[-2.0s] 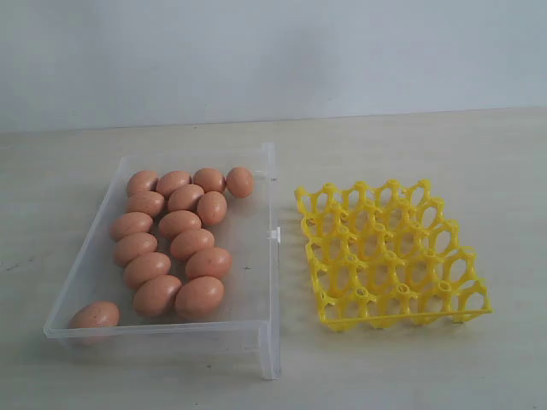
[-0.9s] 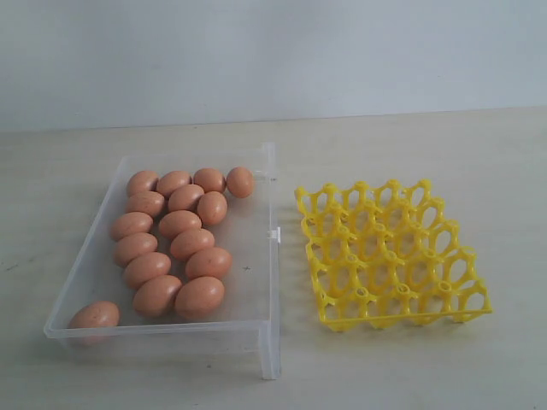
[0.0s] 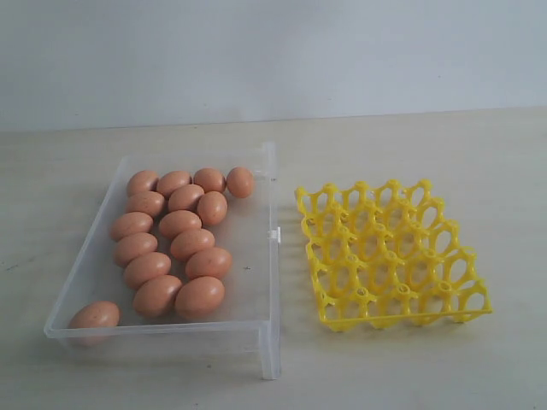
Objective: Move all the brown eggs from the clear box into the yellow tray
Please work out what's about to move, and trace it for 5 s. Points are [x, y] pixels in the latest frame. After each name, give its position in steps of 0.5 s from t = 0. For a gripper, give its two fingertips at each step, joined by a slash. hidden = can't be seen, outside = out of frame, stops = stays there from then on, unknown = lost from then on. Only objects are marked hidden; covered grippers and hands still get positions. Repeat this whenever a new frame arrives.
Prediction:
brown egg: [200, 296] [200, 296] [200, 296] [200, 296] [200, 296] [200, 296] [200, 296] [200, 296] [200, 296] [215, 299] [229, 305]
robot's right gripper: outside outside outside outside [502, 256]/[537, 242] [392, 235]/[422, 222] [220, 258]/[259, 229] [168, 280]/[202, 247] [181, 284]/[204, 246] [180, 291]/[196, 251] [195, 302]/[211, 258]

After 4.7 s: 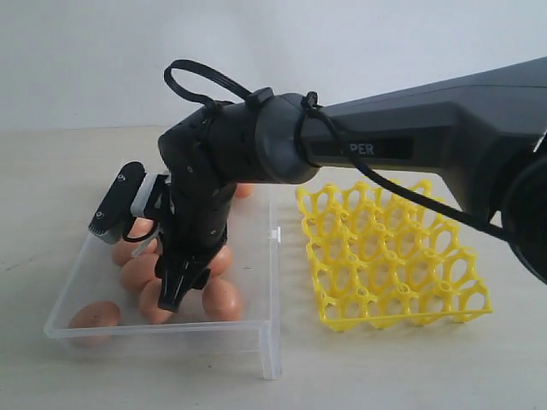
brown egg: [211, 262] [218, 272] [211, 248] [227, 184] [304, 137] [319, 155] [312, 174] [315, 180] [316, 186] [315, 192] [314, 197]
brown egg: [222, 301] [233, 308] [233, 308] [217, 292] [199, 268] [196, 263] stops
robot's right gripper: [184, 290]/[201, 247] [197, 299]/[211, 263] [168, 262]/[188, 226] [190, 185]/[226, 157] [293, 124]/[332, 114] [298, 152]/[331, 142] [292, 175]/[322, 163] [295, 180]/[324, 169] [298, 184]/[327, 172] [294, 184]/[329, 170] [301, 133]/[335, 127]

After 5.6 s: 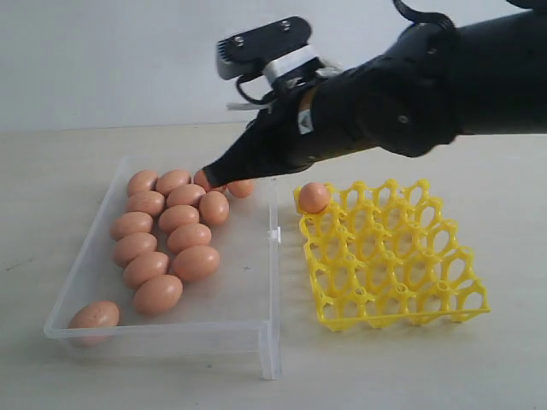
brown egg: [196, 263] [196, 263] [196, 263] [196, 263] [196, 263] [195, 264] [190, 267] [185, 271] [198, 262] [265, 221] [332, 179]
brown egg: [158, 295] [158, 295] [158, 295] [158, 295] [157, 301] [157, 316] [164, 310] [157, 312] [149, 316] [145, 318] [141, 320]
robot's right gripper: [251, 153]/[251, 153] [178, 273]/[204, 250] [163, 289]/[191, 265] [163, 263]/[198, 227] [155, 272]/[179, 229] [170, 282]/[189, 239] [194, 299]/[210, 255] [179, 294]/[199, 251] [165, 291]/[192, 254] [163, 277]/[194, 239] [241, 170]/[285, 148]

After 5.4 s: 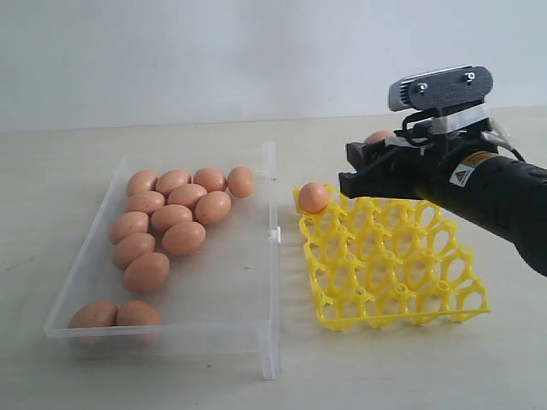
brown egg: [381, 149] [365, 163] [351, 163] [357, 167] [355, 166] [352, 172] [350, 188] [348, 190] stops
robot's right gripper: [347, 152]/[393, 139] [332, 166]/[372, 154] [329, 167]/[365, 154] [332, 169]/[368, 158] [330, 170]/[366, 158] [327, 174]/[362, 163] [326, 189]/[360, 178] [324, 182]/[363, 173] [330, 149]/[372, 142] [294, 138]/[296, 137] [213, 188]/[225, 180]

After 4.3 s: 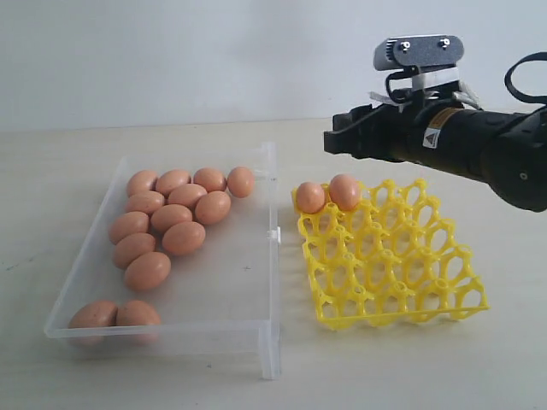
brown egg: [138, 321] [138, 321] [138, 321] [138, 321] [138, 321] [141, 322] [143, 324] [146, 325] [144, 330] [141, 335] [150, 344]
brown egg: [94, 322] [94, 322] [94, 322] [94, 322] [93, 323] [92, 323] [92, 324] [91, 325] [89, 329] [86, 333] [89, 348]
clear plastic box: [178, 258] [178, 258] [178, 258] [178, 258] [178, 258] [178, 258] [178, 258] [178, 258] [176, 262] [174, 266] [175, 277]
robot's right gripper: [333, 123]/[367, 117] [236, 167]/[244, 162] [159, 234]/[172, 225] [101, 275]/[141, 254] [110, 321]/[147, 296] [112, 318]/[150, 293] [100, 315]/[144, 288] [112, 329]/[155, 301] [104, 340]/[147, 308] [93, 330]/[136, 295] [124, 354]/[160, 313]

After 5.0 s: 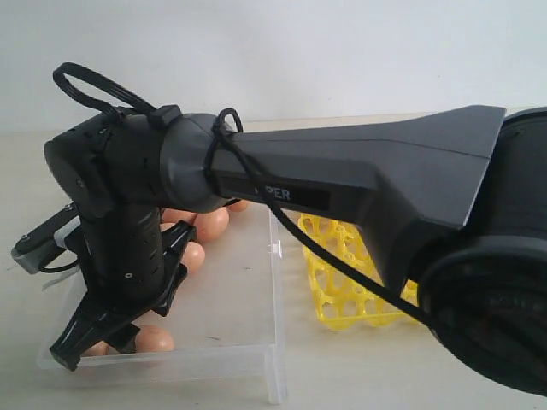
brown egg: [150, 344] [146, 344] [152, 348] [148, 344] [137, 284] hidden [402, 149] [383, 162] [373, 175] [386, 180] [381, 178]
brown egg: [89, 348] [89, 353] [91, 358] [84, 359] [79, 353] stops
robot's right gripper: [124, 354]/[160, 313] [116, 359]/[151, 318] [116, 373]/[151, 333] [116, 362]/[146, 329] [91, 288]/[128, 258] [235, 173]/[273, 156] [363, 119]/[401, 113] [362, 165]/[395, 162] [361, 154]/[392, 154] [371, 154]/[402, 155] [361, 157]/[391, 155]

